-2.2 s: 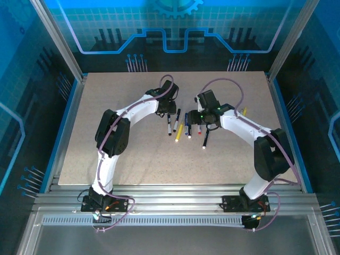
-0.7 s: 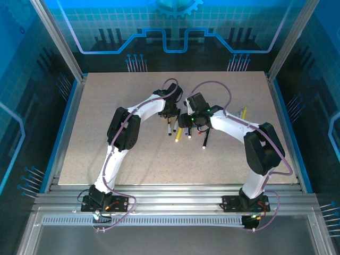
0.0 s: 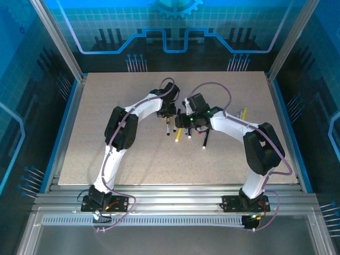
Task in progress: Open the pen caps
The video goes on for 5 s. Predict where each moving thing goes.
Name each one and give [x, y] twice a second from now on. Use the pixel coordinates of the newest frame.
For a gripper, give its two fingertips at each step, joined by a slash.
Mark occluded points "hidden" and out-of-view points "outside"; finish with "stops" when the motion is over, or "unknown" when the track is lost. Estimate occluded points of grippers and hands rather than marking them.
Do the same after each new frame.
grey marker with black end: [168, 126] [170, 123] [173, 122] [174, 123] [173, 123] [173, 127] [172, 136] [173, 146] [192, 128] [212, 117] [224, 118]
black marker cap: [168, 116] [170, 113] [173, 112] [173, 112] [172, 113] [172, 116] [172, 119] hidden hidden [150, 110] [149, 112]
robot's left gripper: [166, 114]/[168, 114] [169, 111]/[170, 111] [172, 111]/[173, 110] [172, 111]/[173, 110] [170, 112]/[174, 111] [171, 114]/[172, 113] [170, 120]/[171, 120] [162, 102]/[163, 102] [157, 105]/[159, 105] [150, 109]/[151, 109] [147, 111]/[148, 111]
robot's right gripper: [177, 123]/[184, 123] [171, 126]/[178, 126] [170, 127]/[175, 128] [172, 128]/[173, 128] [171, 129]/[172, 129] [170, 132]/[171, 132] [170, 140]/[171, 140] [171, 155]/[172, 155] [190, 131]/[192, 131] [211, 121]/[213, 121] [223, 124]/[225, 125]

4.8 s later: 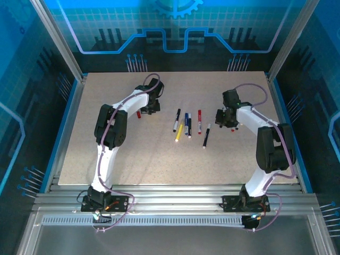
grey marker with black end: [222, 117] [226, 121] [229, 124] [230, 125] [230, 125] hidden hidden hidden hidden hidden [230, 125]
robot's left gripper: [148, 111]/[150, 111] [146, 112]/[147, 112] [146, 112]/[147, 112] [144, 112]/[151, 112] [162, 101]/[169, 100] [168, 106]/[174, 105] [173, 106]/[180, 106] [174, 108]/[180, 108] [176, 112]/[181, 112] [176, 112]/[179, 112] [175, 112]/[176, 112]
robot's right gripper: [220, 122]/[221, 122] [227, 128]/[228, 128] [227, 128]/[231, 129] [227, 126]/[233, 128] [221, 113]/[229, 115] [202, 115]/[210, 117] [201, 115]/[210, 116] [201, 116]/[210, 118] [201, 117]/[209, 119] [200, 118]/[208, 119] [194, 119]/[201, 121]

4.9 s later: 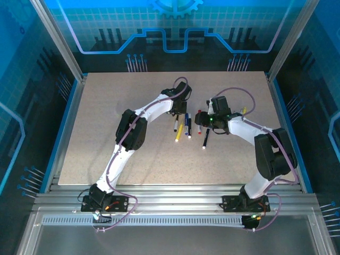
grey marker with black end: [176, 123] [173, 120] [177, 118] [179, 119] [180, 120] [180, 121] [180, 121] [178, 127] [184, 138] [197, 138] [206, 132]
robot's left gripper: [177, 111]/[177, 111] [173, 106]/[173, 106] [177, 106]/[177, 106] [180, 106]/[180, 106] [181, 107]/[181, 107] [178, 107]/[183, 106] [178, 107]/[182, 106] [177, 108]/[178, 108] [165, 97]/[167, 97] [166, 105]/[167, 105] [162, 110]/[163, 110]
robot's right gripper: [197, 119]/[204, 121] [185, 118]/[190, 120] [178, 121]/[183, 123] [176, 123]/[182, 124] [179, 125]/[179, 125] [178, 125]/[179, 125] [178, 124]/[178, 125] [176, 126]/[177, 127] [179, 155]/[180, 155] [198, 135]/[199, 135] [209, 133]/[210, 133]

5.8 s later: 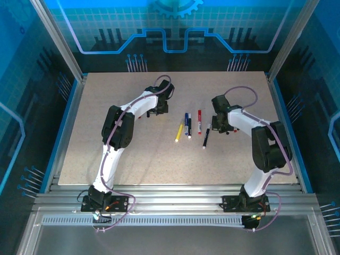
yellow pen: [180, 131] [180, 131] [180, 131] [180, 131] [180, 131] [180, 131] [180, 131] [180, 131] [179, 131] [177, 130] [180, 123]
robot's left gripper: [156, 111]/[158, 111] [155, 111]/[158, 111] [154, 112]/[159, 112] [160, 111]/[165, 112] [171, 120]/[178, 121] [174, 120]/[181, 121] [176, 121]/[183, 121] [177, 122]/[183, 123] [177, 121]/[182, 122] [178, 121]/[178, 121] [178, 112]/[178, 112]
robot's right gripper: [220, 127]/[222, 127] [222, 128]/[226, 129] [221, 128]/[227, 129] [207, 119]/[215, 120] [191, 126]/[202, 126] [190, 126]/[200, 126] [189, 127]/[199, 127] [190, 126]/[200, 127] [189, 127]/[199, 127] [186, 127]/[195, 128] [178, 129]/[185, 130]

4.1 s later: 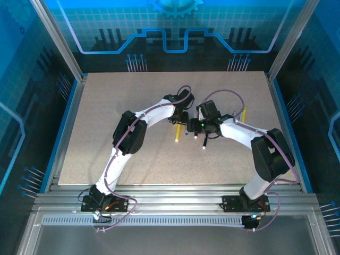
yellow pen: [178, 131] [178, 128] [180, 122] [183, 123] [182, 123] [180, 125] [181, 129] [200, 124] [218, 124] [219, 126] [220, 126]
robot's left gripper: [177, 121]/[181, 122] [176, 120]/[176, 120] [180, 111]/[180, 111] [183, 113]/[184, 113] [180, 113]/[184, 112] [180, 113]/[181, 113] [177, 109]/[179, 109] [172, 107]/[174, 107] [164, 113]/[166, 113] [161, 114]/[164, 114] [160, 114]/[164, 114]
robot's right gripper: [189, 127]/[199, 127] [184, 129]/[192, 129] [177, 128]/[184, 130] [181, 130]/[182, 130] [181, 129]/[181, 130] [178, 130]/[179, 130] [174, 149]/[175, 149] [195, 135]/[196, 135] [217, 130]/[218, 130] [217, 131]/[221, 131] [217, 131]/[223, 131]

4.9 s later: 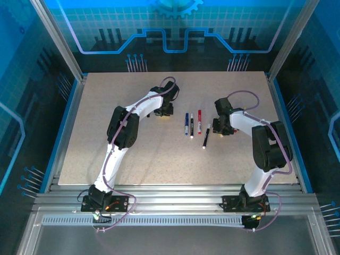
robot's left gripper: [160, 114]/[164, 114] [161, 111]/[165, 111] [174, 107]/[178, 107] [180, 114]/[185, 114] [182, 115]/[187, 115] [184, 116]/[188, 116] [184, 117]/[188, 117] [184, 116]/[186, 116] [183, 109]/[184, 109] [186, 110]/[187, 110] [184, 110]/[187, 110]
robot's right gripper: [217, 130]/[223, 131] [217, 127]/[223, 128] [202, 118]/[208, 119] [198, 122]/[205, 123] [197, 122]/[204, 123] [197, 123]/[204, 124] [197, 124]/[203, 125] [194, 123]/[200, 125] [183, 125]/[190, 126] [182, 125]/[186, 126] [184, 126]/[185, 126]

